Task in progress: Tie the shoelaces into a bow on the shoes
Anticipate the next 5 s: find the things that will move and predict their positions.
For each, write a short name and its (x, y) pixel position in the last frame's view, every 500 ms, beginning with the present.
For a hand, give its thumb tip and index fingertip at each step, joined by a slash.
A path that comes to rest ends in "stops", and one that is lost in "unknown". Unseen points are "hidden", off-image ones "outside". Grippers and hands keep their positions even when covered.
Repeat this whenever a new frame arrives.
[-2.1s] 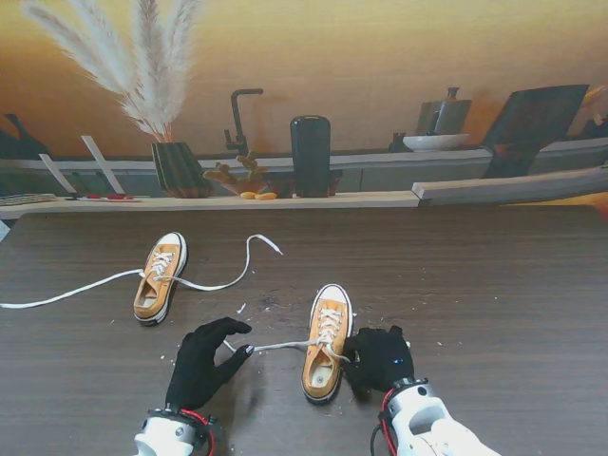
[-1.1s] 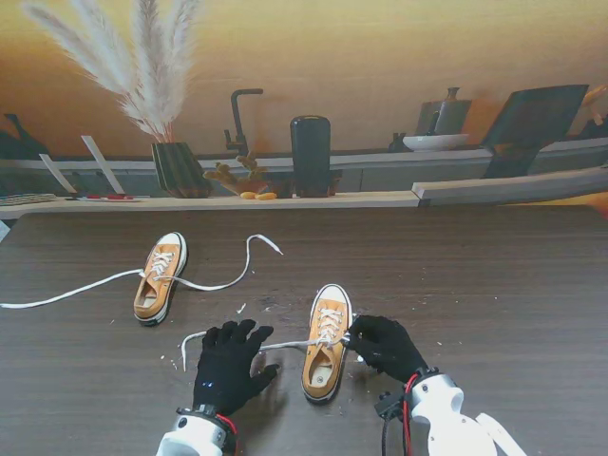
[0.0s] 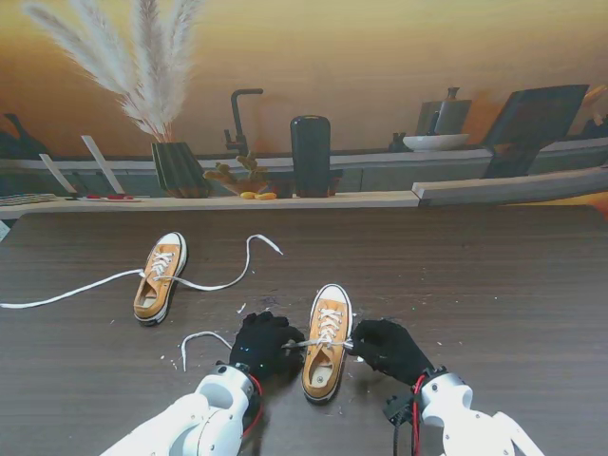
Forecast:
white shoelace: (304, 340) (306, 342) (306, 341) (306, 341) (306, 341) (307, 341) (309, 339) (310, 337) (314, 336) (315, 334) (313, 329)
left black-gloved robot hand: (299, 355)/(303, 338) (305, 352)/(295, 339) (308, 348)/(295, 337) (295, 334)/(279, 333) (290, 332)/(281, 327) (283, 332)/(278, 322) (296, 335)/(295, 316) (315, 339)/(315, 310) (330, 339)/(324, 315) (332, 346)/(332, 336) (330, 350)/(331, 342)
right black-gloved robot hand: (349, 346)/(353, 335) (349, 351)/(352, 340) (348, 352)/(352, 340) (356, 338)/(362, 328) (349, 349)/(353, 339) (356, 350)/(364, 332) (347, 345)/(347, 322) (336, 339)/(326, 313) (337, 334)/(325, 310) (338, 320)/(329, 297) (322, 310)/(321, 286)

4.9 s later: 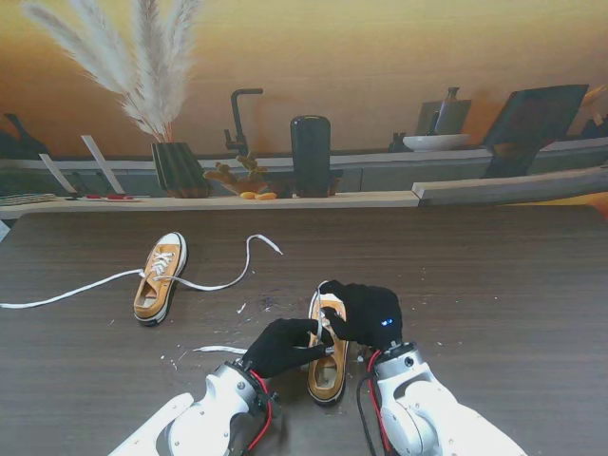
orange canvas sneaker: (329, 344) (328, 344) (323, 344) (314, 344) stops
white shoelace: (313, 330) (311, 329) (309, 330) (310, 331) (310, 331) (309, 335) (311, 339) (309, 342) (303, 339) stops
left black-gloved robot hand: (331, 350)/(332, 342) (328, 351)/(326, 340) (319, 348)/(309, 327) (291, 343)/(282, 322) (256, 322)/(241, 299) (236, 347)/(234, 322) (260, 393)/(266, 370) (290, 391)/(295, 377) (286, 355)/(293, 340) (293, 340)/(299, 321) (296, 346)/(304, 317)
right black-gloved robot hand: (325, 310)/(321, 287) (308, 312)/(318, 286) (304, 311)/(315, 292) (320, 310)/(330, 289) (332, 310)/(336, 287) (333, 309)/(339, 287) (332, 309)/(340, 287) (330, 313)/(335, 291) (320, 318)/(324, 302) (310, 327)/(313, 312) (304, 334)/(307, 316)

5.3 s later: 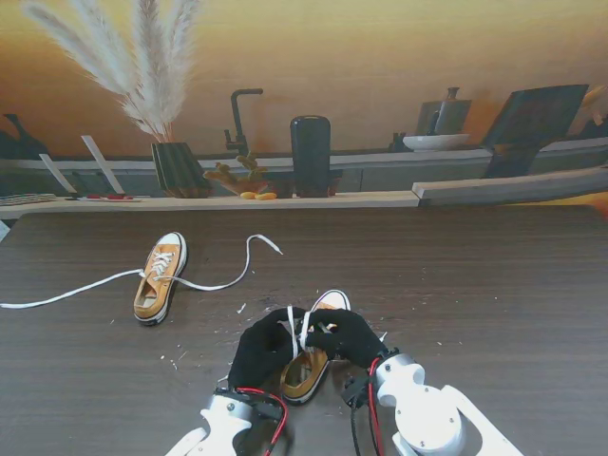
left black-gloved robot hand: (296, 350)/(307, 314) (297, 352)/(310, 314) (301, 353)/(313, 312) (302, 354)/(314, 311) (304, 355)/(311, 313) (306, 349)/(311, 317) (309, 348)/(315, 319) (312, 346)/(318, 321) (310, 345)/(314, 322) (306, 343)/(310, 321) (306, 342)/(317, 322)
right black-gloved robot hand: (301, 338)/(304, 318) (301, 342)/(305, 320) (299, 343)/(305, 319) (302, 341)/(307, 320) (308, 339)/(312, 323) (310, 342)/(313, 324) (313, 344)/(317, 326) (315, 347)/(321, 328) (315, 351)/(320, 331) stops

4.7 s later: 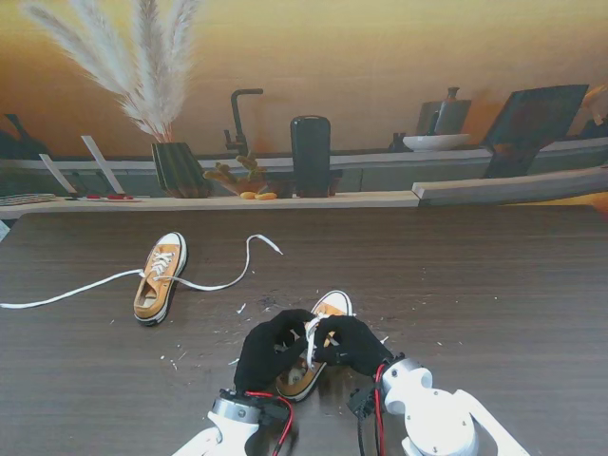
left black-gloved robot hand: (306, 341)/(315, 318) (307, 342)/(319, 325) (308, 343)/(322, 331) (306, 348)/(322, 336) (304, 349)/(318, 334) (302, 352)/(315, 335) (299, 350)/(310, 335) (300, 352)/(309, 335) (299, 353)/(306, 333) (299, 355)/(302, 331) (299, 357)/(299, 333)

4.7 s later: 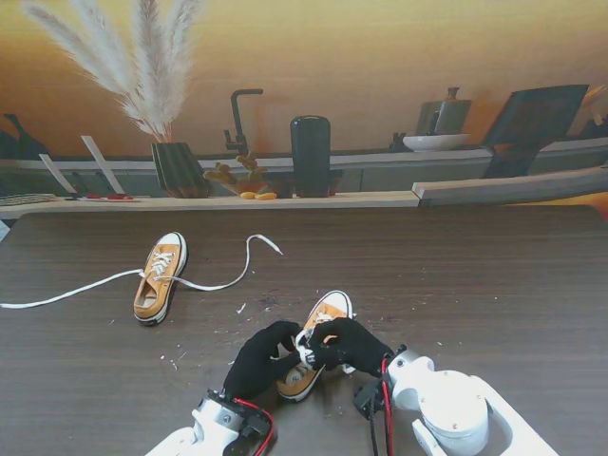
left black-gloved robot hand: (298, 355)/(301, 331) (299, 357)/(298, 334) (300, 358)/(297, 335) (297, 354)/(302, 330) (289, 352)/(297, 333) (276, 353)/(283, 336) (263, 353)/(270, 338) (245, 351)/(253, 337) (243, 356)/(243, 320) (240, 368)/(233, 326) (238, 369)/(227, 329)
right black-gloved robot hand: (308, 357)/(311, 340) (308, 356)/(311, 338) (308, 355)/(311, 338) (307, 355)/(310, 339) (312, 353)/(314, 339) (334, 344)/(336, 331) (356, 335)/(358, 323) (368, 337)/(370, 323) (359, 341)/(358, 312) (322, 357)/(320, 315) (303, 365)/(299, 314)

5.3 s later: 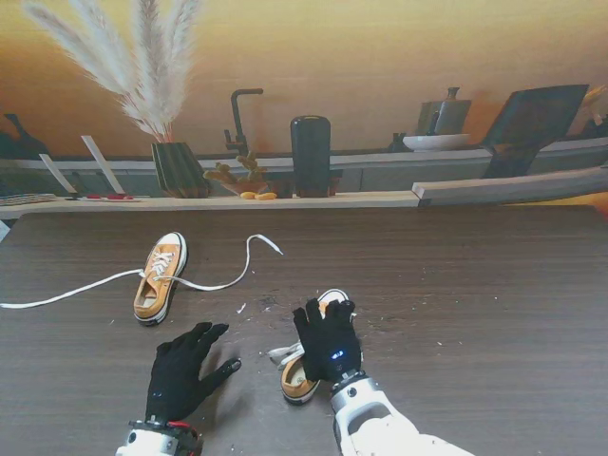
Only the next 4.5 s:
orange canvas sneaker: (316, 346) (327, 340) (340, 284) (351, 267) (353, 274) stops
white shoelace: (312, 345) (320, 335) (333, 279) (345, 263) (352, 272) (356, 277) stops
left black-gloved robot hand: (238, 362)/(227, 327) (236, 361)/(224, 329) (234, 360)/(222, 330) (238, 358)/(227, 329) (239, 361)/(228, 331) (235, 360)/(223, 331) (209, 347)/(192, 318) (175, 335)/(154, 308) (158, 325)/(143, 300) (164, 323)/(150, 299)
right black-gloved robot hand: (306, 365)/(298, 312) (320, 353)/(307, 310) (340, 295)/(322, 260) (354, 269)/(344, 231) (360, 283)/(357, 244) (360, 301)/(365, 261) (361, 319)/(368, 282) (365, 328)/(373, 294) (363, 331)/(371, 298) (362, 332)/(370, 299)

